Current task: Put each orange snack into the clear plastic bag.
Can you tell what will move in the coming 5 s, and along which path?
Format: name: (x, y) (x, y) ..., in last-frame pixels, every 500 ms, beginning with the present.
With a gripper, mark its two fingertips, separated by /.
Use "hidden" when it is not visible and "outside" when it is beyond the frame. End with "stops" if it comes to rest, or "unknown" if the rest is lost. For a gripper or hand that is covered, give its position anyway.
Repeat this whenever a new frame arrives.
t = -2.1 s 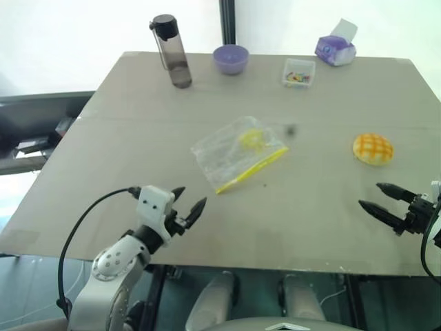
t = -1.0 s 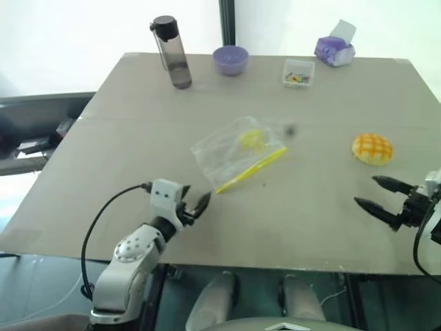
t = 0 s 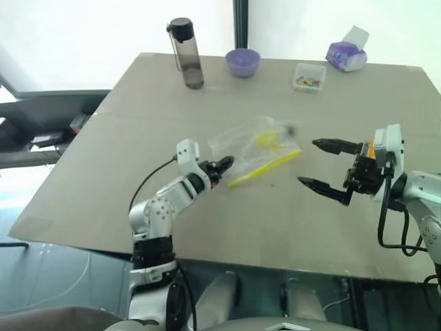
clear plastic bag with yellow zipper: (253, 149) (253, 151) (252, 154) (247, 157) (246, 154) (255, 135) (256, 124) (250, 122) stops
round orange snack bun: (385, 152) (379, 151) (371, 150) (370, 149) (368, 148) (365, 146) (364, 145) (361, 142) stops
left gripper: (228, 164)/(234, 158) (230, 170)/(234, 166) (235, 176)/(236, 174) (235, 180)/(237, 178) (234, 180)/(236, 178) (229, 163)/(233, 162) (220, 134)/(237, 143) (225, 133)/(246, 148) (230, 129)/(243, 138) (236, 129)/(239, 131) (235, 130)/(238, 132)
right gripper: (311, 142)/(297, 178) (307, 149)/(293, 181) (305, 154)/(291, 183) (284, 146)/(279, 164) (270, 142)/(272, 147) (278, 126)/(279, 131) (270, 120)/(269, 124) (258, 117)/(256, 121) (256, 119)/(255, 123) (260, 118)/(259, 122) (268, 118)/(267, 121)

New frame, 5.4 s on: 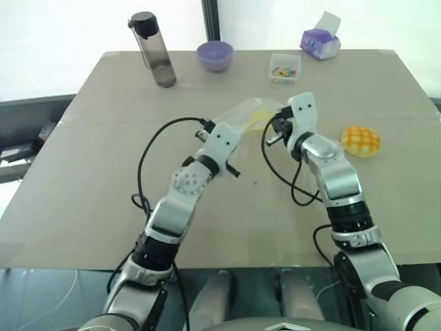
clear plastic bag with yellow zipper: (251, 120) (256, 124) (252, 125) (256, 123) (260, 118) (261, 120) (262, 120) (264, 121) (263, 118) (261, 114) (265, 118)
round orange snack bun: (360, 141) (360, 141) (361, 142) (362, 142) (363, 142) (352, 140) (323, 133) (296, 128) (289, 127) (283, 126) (278, 126)
left gripper: (234, 130)/(238, 132) (243, 138)/(246, 140) (241, 137)/(245, 139) (240, 134)/(243, 137) (241, 133)/(245, 135) (242, 133)/(246, 135) (244, 134)/(247, 136) (245, 135)/(248, 137) (252, 141)/(255, 143) (260, 146)/(263, 149) (260, 148)/(263, 150)
right gripper: (275, 117)/(273, 121) (269, 123)/(267, 127) (276, 122)/(267, 146) (320, 123)/(302, 141) (366, 136)/(348, 138) (353, 138)/(348, 142) (328, 132)/(324, 137) (307, 129)/(302, 134) (300, 128)/(296, 134) (294, 128)/(291, 133) (289, 128)/(285, 132)

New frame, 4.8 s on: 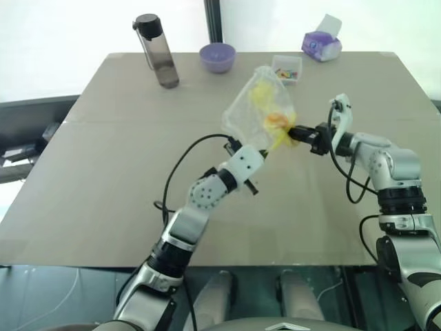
clear plastic bag with yellow zipper: (260, 112) (266, 126) (269, 135) (270, 137) (269, 136) (269, 136) (272, 136) (293, 129) (298, 139) (289, 137) (278, 137)
round orange snack bun: (278, 126) (279, 128) (279, 132) (281, 139) (283, 144) (283, 145) (286, 141) (300, 136) (307, 150) (288, 148) (266, 143)
left gripper: (265, 150)/(267, 152) (266, 153)/(269, 155) (275, 156)/(277, 159) (270, 150)/(273, 153) (263, 145)/(266, 147) (262, 145)/(266, 147) (260, 143)/(264, 145) (263, 119)/(266, 121) (265, 121)/(268, 123) (258, 117)/(262, 120) (258, 124)/(260, 127)
right gripper: (290, 128)/(287, 133) (293, 130)/(289, 137) (296, 137)/(291, 143) (305, 143)/(297, 153) (314, 146)/(303, 162) (314, 146)/(305, 162) (315, 141)/(313, 148) (338, 106)/(329, 126) (307, 96)/(298, 123) (319, 105)/(311, 130) (329, 116)/(320, 139)

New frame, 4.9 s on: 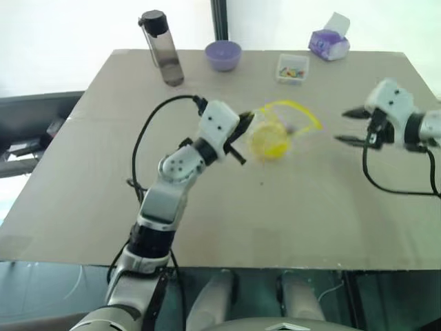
clear plastic bag with yellow zipper: (281, 132) (276, 138) (274, 141) (272, 142) (272, 142) (259, 134) (249, 124) stops
round orange snack bun: (269, 141) (266, 144) (266, 145) (267, 146) (267, 146) (262, 139) (261, 133) stops
left gripper: (251, 112)/(254, 114) (255, 127)/(257, 130) (252, 131)/(254, 134) (249, 133)/(251, 137) (249, 134)/(251, 137) (222, 152)/(232, 165) (197, 172)/(220, 197) (193, 177)/(216, 200) (188, 181)/(212, 202) stops
right gripper: (341, 114)/(333, 137) (305, 120)/(299, 139) (276, 124)/(272, 138) (259, 127)/(255, 138) (257, 129)/(254, 140) (294, 159)/(290, 171) (342, 197)/(327, 213) (349, 195)/(332, 214) (357, 194)/(337, 215) (361, 193)/(340, 215) (361, 192)/(340, 214)

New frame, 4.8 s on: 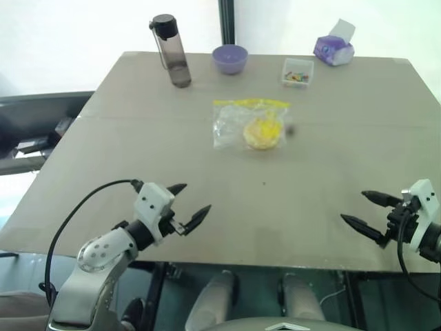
left gripper: (187, 184)/(212, 205) (190, 183)/(214, 204) (190, 183)/(214, 204) (190, 183)/(214, 204) (190, 183)/(214, 204) (189, 183)/(214, 204) (189, 183)/(213, 203) (200, 162)/(217, 172) (211, 141)/(220, 140) (221, 129)/(227, 121) (226, 130)/(229, 119)
right gripper: (361, 192)/(340, 214) (361, 191)/(340, 214) (361, 191)/(340, 214) (361, 191)/(340, 214) (361, 190)/(340, 213) (359, 189)/(339, 212) (358, 188)/(338, 211) (347, 177)/(327, 201) (337, 166)/(317, 191) (331, 159)/(311, 183) (332, 157)/(310, 181)

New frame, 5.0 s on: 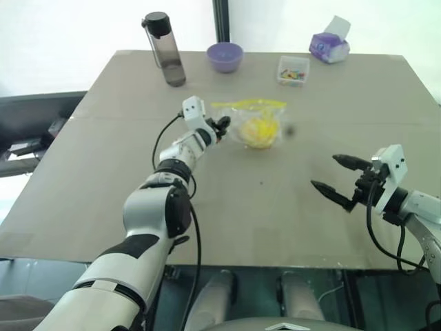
clear plastic bag with yellow zipper: (250, 123) (246, 122) (249, 149) (237, 186) (238, 184) (231, 162) (224, 167) (229, 165) stops
round orange snack bun: (259, 132) (255, 132) (250, 145) (241, 173) (242, 173) (237, 151) (231, 152) (236, 150) stops
left gripper: (226, 130)/(229, 119) (229, 126)/(225, 115) (240, 161)/(240, 166) (229, 205)/(225, 210) (228, 191)/(222, 204) (222, 164)/(220, 191) (205, 186)/(218, 209) (196, 202)/(216, 215) (196, 193)/(219, 211) (201, 185)/(222, 207) (208, 178)/(224, 203)
right gripper: (332, 157)/(310, 181) (330, 156)/(309, 180) (326, 155)/(305, 180) (322, 158)/(303, 183) (322, 157)/(302, 183) (322, 158)/(302, 183) (320, 161)/(301, 185) (317, 162)/(298, 188) (317, 167)/(299, 193) stops

